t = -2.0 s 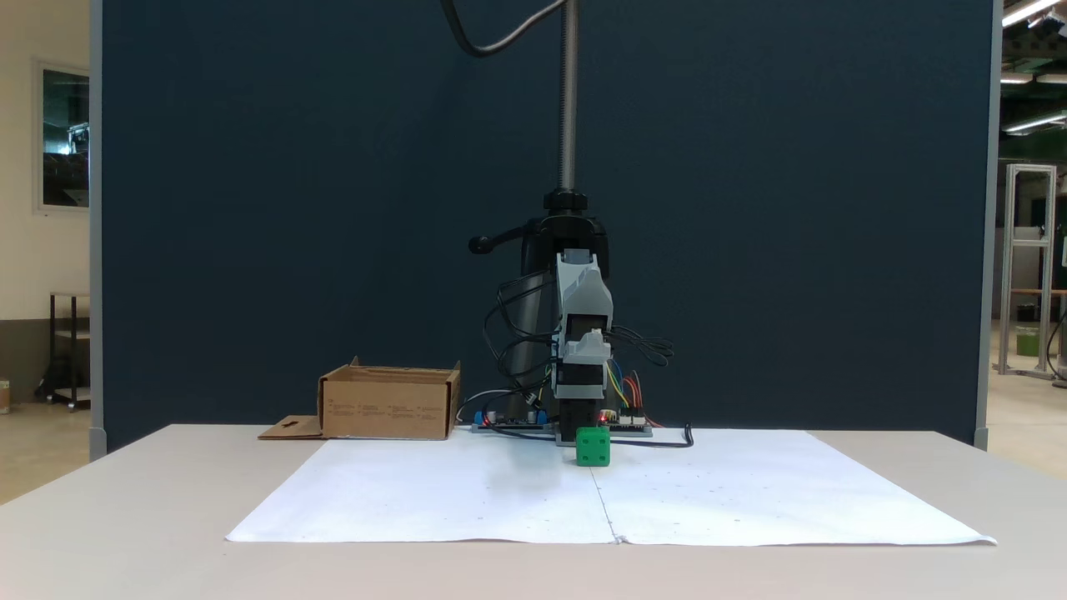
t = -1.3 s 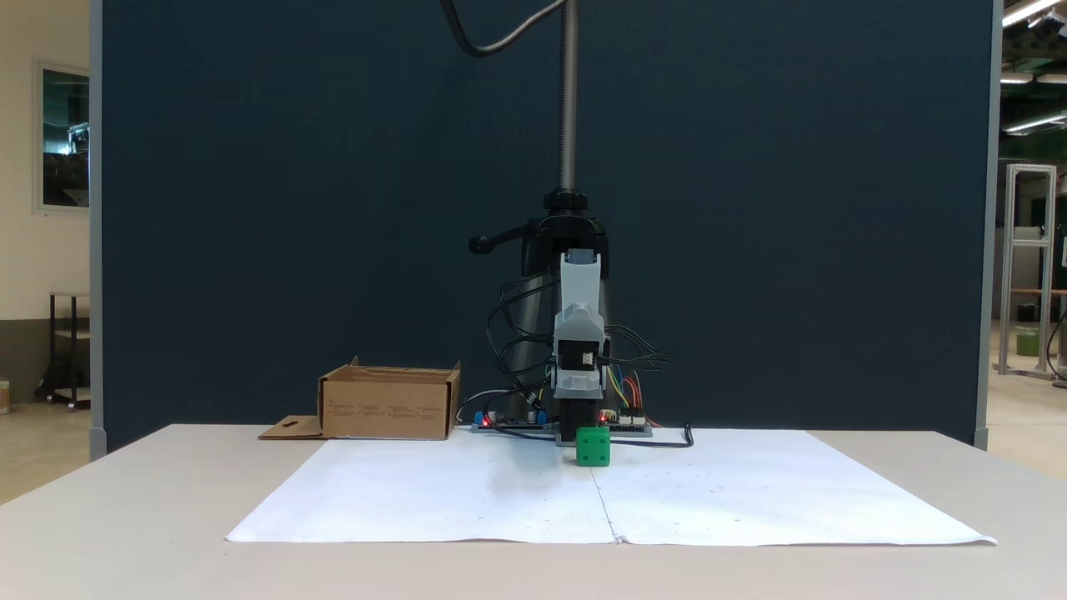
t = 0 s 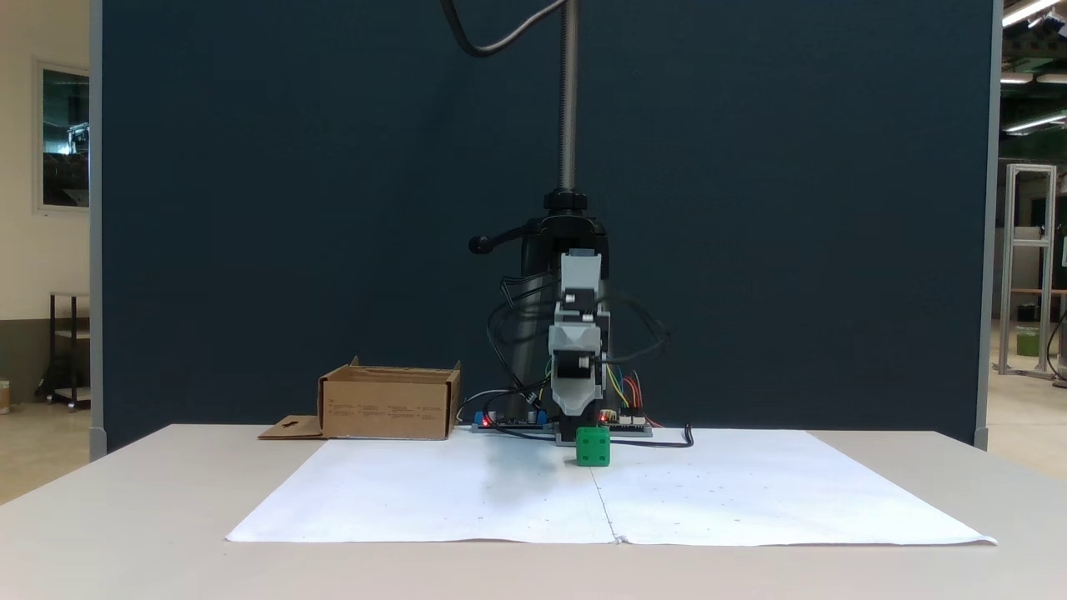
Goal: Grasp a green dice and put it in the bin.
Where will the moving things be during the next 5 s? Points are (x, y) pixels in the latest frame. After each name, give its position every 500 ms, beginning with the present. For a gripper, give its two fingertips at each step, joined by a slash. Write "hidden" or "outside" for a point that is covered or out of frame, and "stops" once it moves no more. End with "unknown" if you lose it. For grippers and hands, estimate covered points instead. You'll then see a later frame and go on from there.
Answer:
gripper: (578, 341)/(579, 393) (596, 337)/(598, 372) (589, 370)/(590, 380) (578, 374)/(587, 375) (595, 379)/(596, 378) (598, 408)/(598, 394) (599, 410)/(597, 397) (599, 412)/(600, 414) (596, 422)/(597, 421) (593, 437)/(594, 431) (595, 439)/(596, 435)

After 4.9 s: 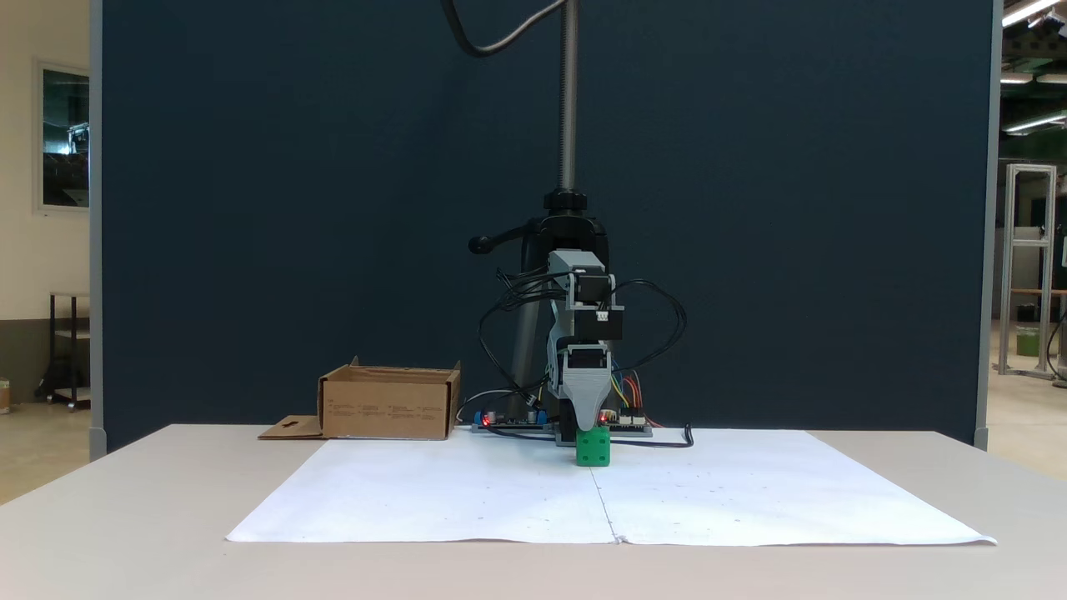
green dice: (594, 447) (594, 447) (594, 447) (594, 447) (594, 447) (600, 448) (486, 388) (381, 317) (374, 331) (389, 365) hidden
gripper: (595, 438)/(596, 434) (598, 456)/(596, 446) (597, 470)/(595, 455) (595, 472)/(595, 459) (593, 470)/(593, 462) (599, 470)/(598, 463) (498, 409)/(511, 423) (315, 314)/(333, 334) (373, 337)/(394, 345) (364, 381)/(386, 386) (344, 378)/(378, 387)

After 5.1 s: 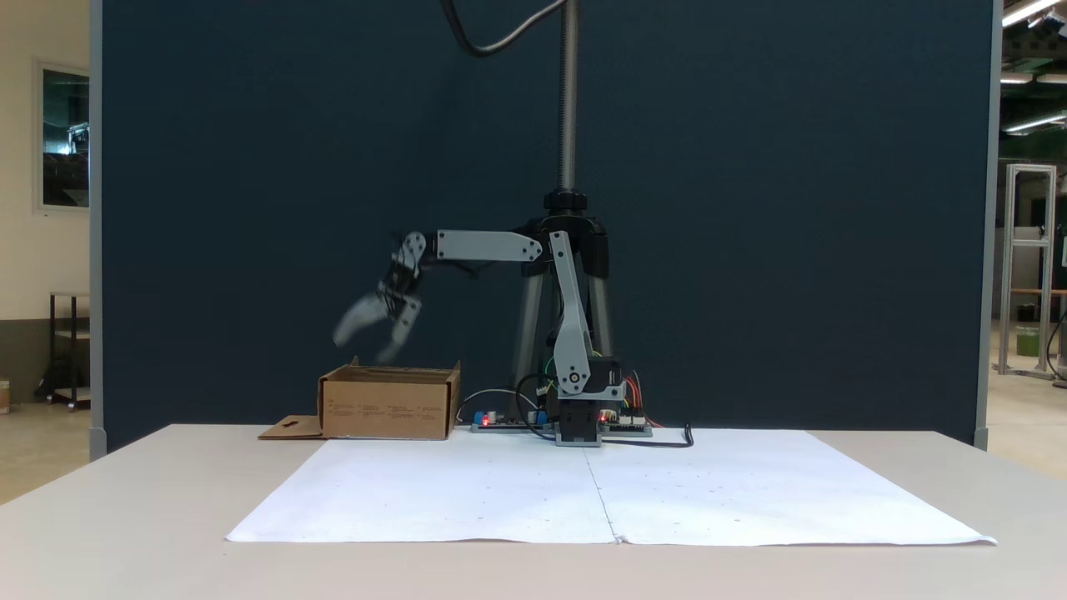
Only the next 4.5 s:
gripper: (328, 357)/(361, 371) (304, 275)/(336, 306) (475, 309)/(490, 347) (587, 271)/(580, 325) (585, 356)/(578, 404) (584, 343)/(578, 396) (587, 294)/(580, 349) (584, 271)/(578, 324) (592, 271)/(588, 324) (595, 270)/(594, 324)

